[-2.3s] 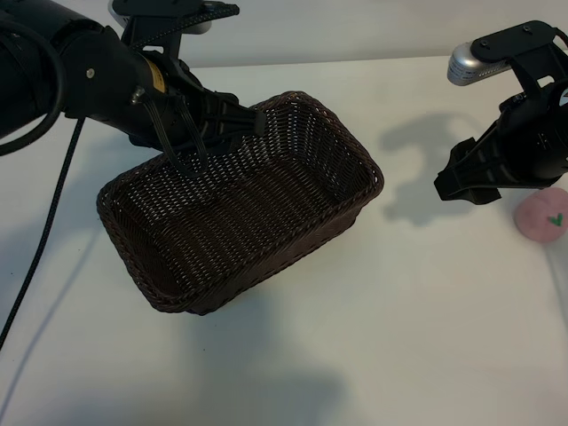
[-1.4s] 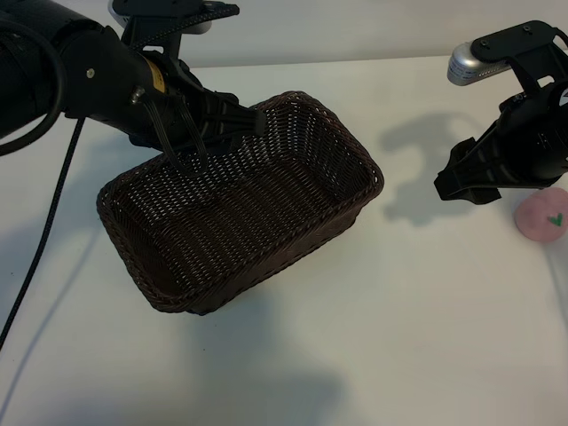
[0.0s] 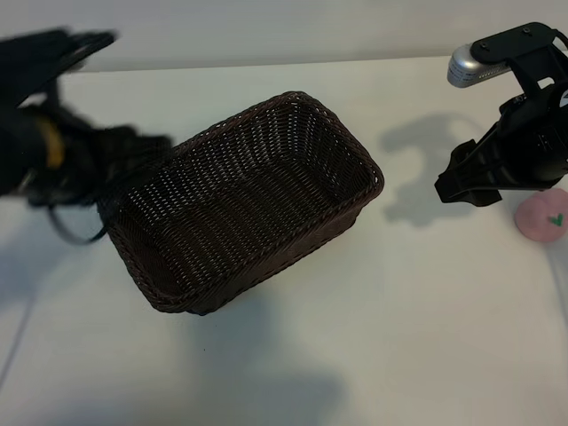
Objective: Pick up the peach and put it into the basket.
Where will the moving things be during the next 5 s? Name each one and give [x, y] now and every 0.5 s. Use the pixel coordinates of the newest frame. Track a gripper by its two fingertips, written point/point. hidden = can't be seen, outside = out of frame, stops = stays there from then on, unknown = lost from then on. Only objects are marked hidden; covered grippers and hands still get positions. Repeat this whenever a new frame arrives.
dark brown wicker basket: [240, 202] [240, 202] [240, 202] [240, 202] [242, 202] [247, 200] [256, 200] [260, 189] [248, 148] [252, 145] [286, 144]
robot's left gripper: [93, 171]/[145, 163] [65, 239]/[110, 215] [109, 256]/[152, 234] [136, 265]/[176, 244] [144, 269]/[183, 249] [155, 266]/[168, 258] [157, 259]/[170, 252] [163, 236]/[173, 230] [139, 195]/[148, 188] [140, 169]/[152, 164] [191, 151]/[201, 148]

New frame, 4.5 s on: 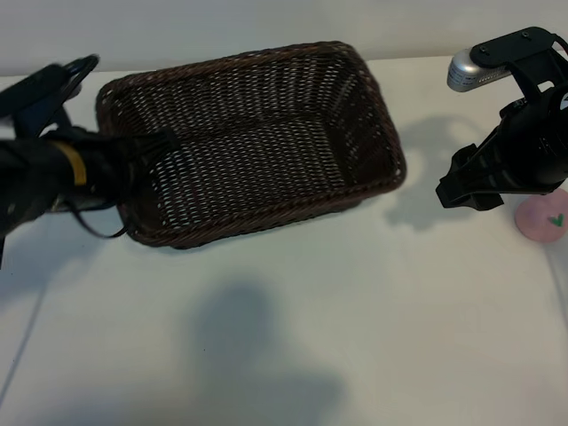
dark brown wicker basket: [251, 145] [284, 144] [315, 143] [318, 148] [320, 162] stops
robot's left gripper: [138, 171]/[149, 166] [189, 152]/[200, 148] [211, 151]/[221, 147] [222, 153]/[232, 150] [227, 174]/[236, 171] [225, 180]/[240, 175] [210, 172]/[253, 158] [162, 145]/[210, 135] [106, 148]/[157, 143] outside outside

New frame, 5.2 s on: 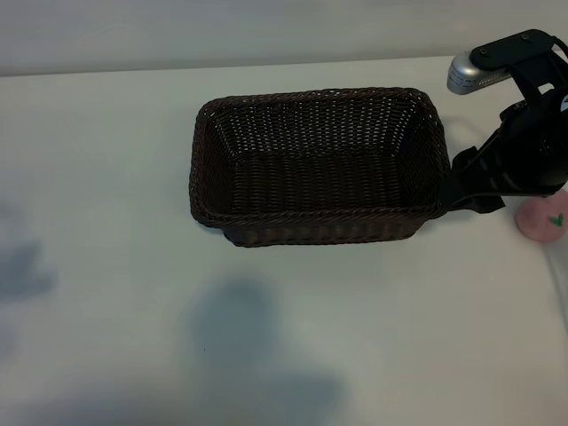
robot's right gripper: [458, 187]/[504, 174] [459, 187]/[504, 174] [459, 187]/[504, 175] [459, 191]/[504, 178] [459, 191]/[504, 178] [459, 187]/[504, 174] [544, 162]/outside [565, 180]/outside [547, 195]/outside [536, 221]/outside [564, 227]/outside

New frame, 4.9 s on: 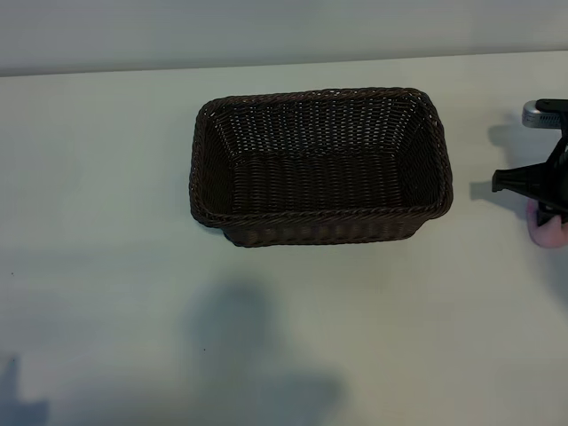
pink peach: [551, 221] [555, 201] hidden [550, 114] [456, 120] [375, 152] [347, 160] [337, 168] [334, 173] [331, 178] [329, 181]
robot's right gripper: [563, 226]/outside outside outside outside [477, 90]/[481, 90] [381, 129]/[384, 129] [355, 141]/[358, 140] [345, 159]/[348, 158] [340, 173]/[352, 169] [321, 158]/[364, 144] [346, 101]/[392, 90]

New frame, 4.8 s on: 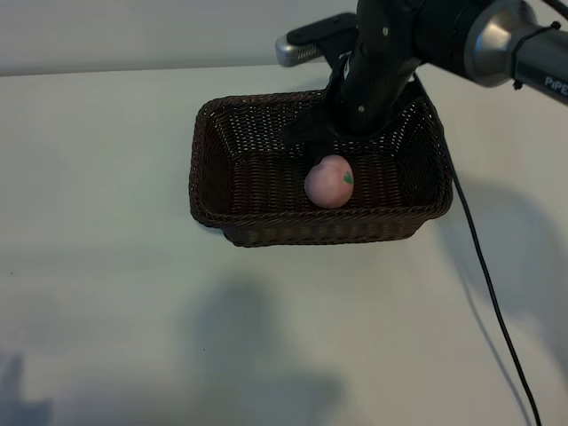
robot's right gripper: [322, 143]/[366, 132] [419, 60]/[468, 53] outside outside outside outside outside outside outside outside outside

